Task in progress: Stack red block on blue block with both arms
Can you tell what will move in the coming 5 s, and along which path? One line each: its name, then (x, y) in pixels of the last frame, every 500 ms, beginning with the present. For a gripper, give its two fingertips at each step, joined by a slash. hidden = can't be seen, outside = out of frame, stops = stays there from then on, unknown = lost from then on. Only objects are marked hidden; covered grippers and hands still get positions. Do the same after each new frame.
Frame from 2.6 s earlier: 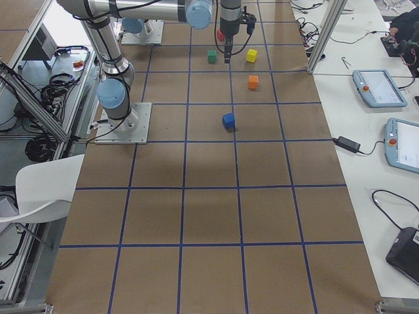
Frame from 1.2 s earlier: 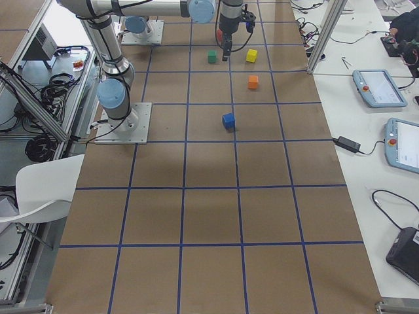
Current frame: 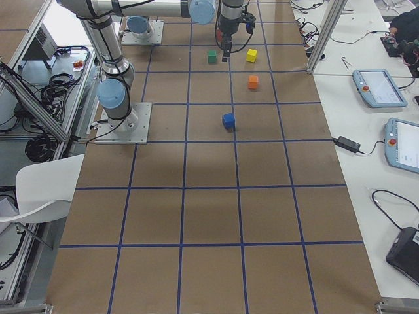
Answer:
red block: (221, 35) (221, 35) (228, 40) (236, 45) (233, 57) (232, 65) stops
robot's left gripper: (219, 28)/(222, 36) (220, 31)/(222, 36) (229, 28)/(230, 33) (235, 41)/(235, 46) (230, 58)/(230, 63) (230, 62)/(230, 68) (234, 51)/(233, 61) (235, 16)/(234, 24) outside/(222, 0) outside outside
robot's right gripper: (223, 48)/(224, 62) (223, 48)/(224, 62) (223, 48)/(224, 62) (223, 48)/(224, 62) (223, 48)/(224, 62) (223, 48)/(224, 62) (223, 49)/(224, 62) (224, 47)/(224, 60) (228, 42)/(225, 56) (238, 44)/(236, 58) (247, 48)/(247, 61)

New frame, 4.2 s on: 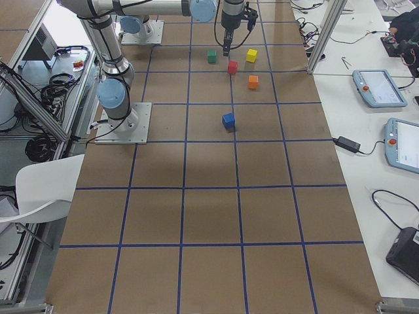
red block: (232, 67) (232, 67) (232, 67) (232, 67) (232, 67) (232, 67) (232, 67) (231, 71) (230, 76) (229, 83) (230, 95)
robot's right gripper: (229, 42)/(226, 56) (245, 46)/(244, 60) (245, 49)/(245, 62) (240, 51)/(237, 62) (236, 56)/(232, 66) (235, 59)/(231, 69) (234, 63)/(232, 69) (235, 58)/(234, 64) (234, 63)/(234, 70) (229, 81)/(231, 88) (229, 104)/(233, 112)

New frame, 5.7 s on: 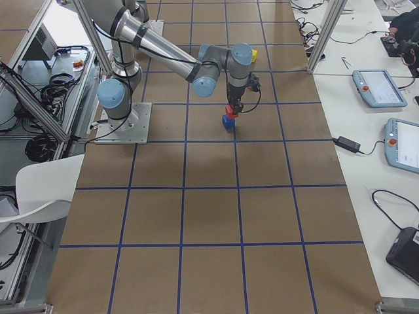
robot's right gripper: (231, 106)/(234, 114) (229, 107)/(232, 115) (228, 108)/(231, 116) (229, 108)/(232, 116) (229, 109)/(233, 117) (229, 108)/(233, 117) (231, 101)/(236, 115) (228, 78)/(231, 93) (225, 58)/(228, 71) (222, 54)/(224, 67) (218, 47)/(222, 59)

